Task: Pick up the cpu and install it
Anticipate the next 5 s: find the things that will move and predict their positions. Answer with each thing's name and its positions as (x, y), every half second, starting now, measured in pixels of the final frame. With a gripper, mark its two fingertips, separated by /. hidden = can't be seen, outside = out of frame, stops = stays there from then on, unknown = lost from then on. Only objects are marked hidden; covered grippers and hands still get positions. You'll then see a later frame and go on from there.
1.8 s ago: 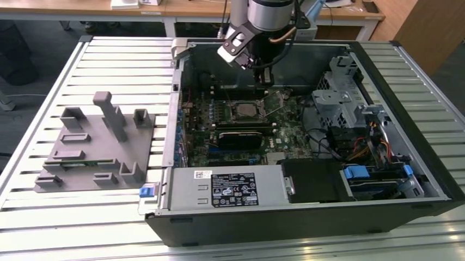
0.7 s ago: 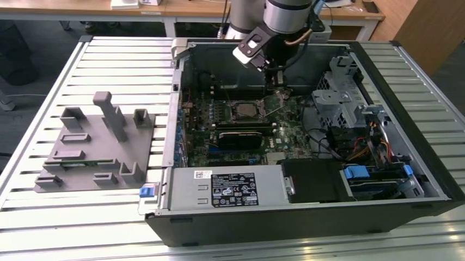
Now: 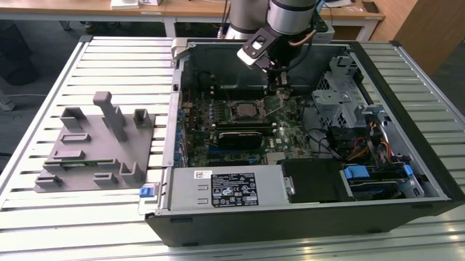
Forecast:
gripper: (271, 96)/(271, 96) (275, 96)/(275, 96) (277, 96)/(277, 96) (278, 96)/(278, 96) (280, 97)/(280, 97) (282, 97)/(282, 97) (283, 97)/(283, 97) (285, 97)/(285, 97) (287, 97)/(287, 97) stops

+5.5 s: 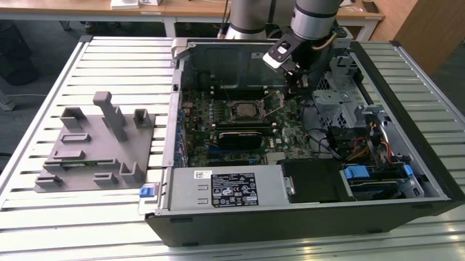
metal CPU socket cover: (272, 104) (272, 104) (271, 103) (267, 102) (262, 102) (260, 102) (255, 104) (248, 109) stops
gripper: (288, 99)/(288, 99) (287, 100)/(287, 99) (284, 99)/(284, 99) (280, 97)/(280, 97) (274, 97)/(274, 97) (269, 98)/(269, 98) (265, 99)/(265, 99) (260, 101)/(260, 100) (253, 102)/(253, 102) (246, 103)/(246, 103) (242, 104)/(242, 104)

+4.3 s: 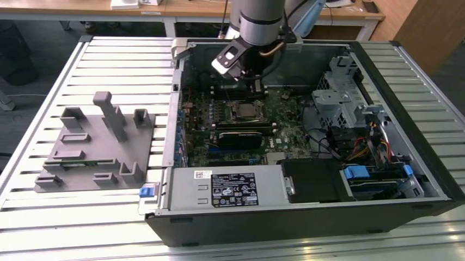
gripper: (249, 103)/(249, 102) (243, 103)/(243, 103) (240, 105)/(240, 104) (238, 106)/(238, 106) (237, 108)/(237, 108) (237, 109)/(237, 109) (237, 110)/(237, 110) (238, 111)/(238, 110) (240, 111)/(240, 110) stops

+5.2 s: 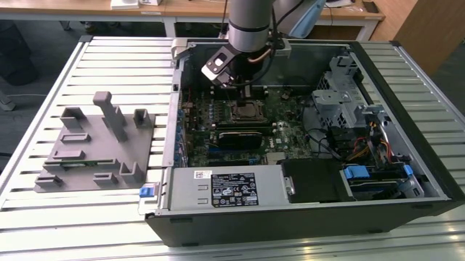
gripper: (241, 107)/(241, 107) (243, 107)/(243, 107) (245, 107)/(245, 107) (246, 107)/(246, 107) (247, 107)/(247, 107) (247, 106)/(247, 105) (248, 102)/(248, 101) (249, 96)/(249, 96) (249, 91)/(249, 91) (250, 86)/(250, 85) (250, 85)/(250, 84)

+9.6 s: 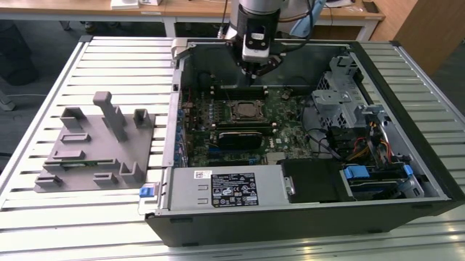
gripper: (249, 86)/(249, 85) (249, 86)/(249, 85) (249, 86)/(249, 86) (249, 86)/(248, 86) (249, 86)/(248, 86) (248, 86)/(248, 86) (248, 86)/(248, 86) (248, 86)/(248, 86) (245, 86)/(245, 86) (240, 87)/(240, 87) (236, 89)/(236, 89)

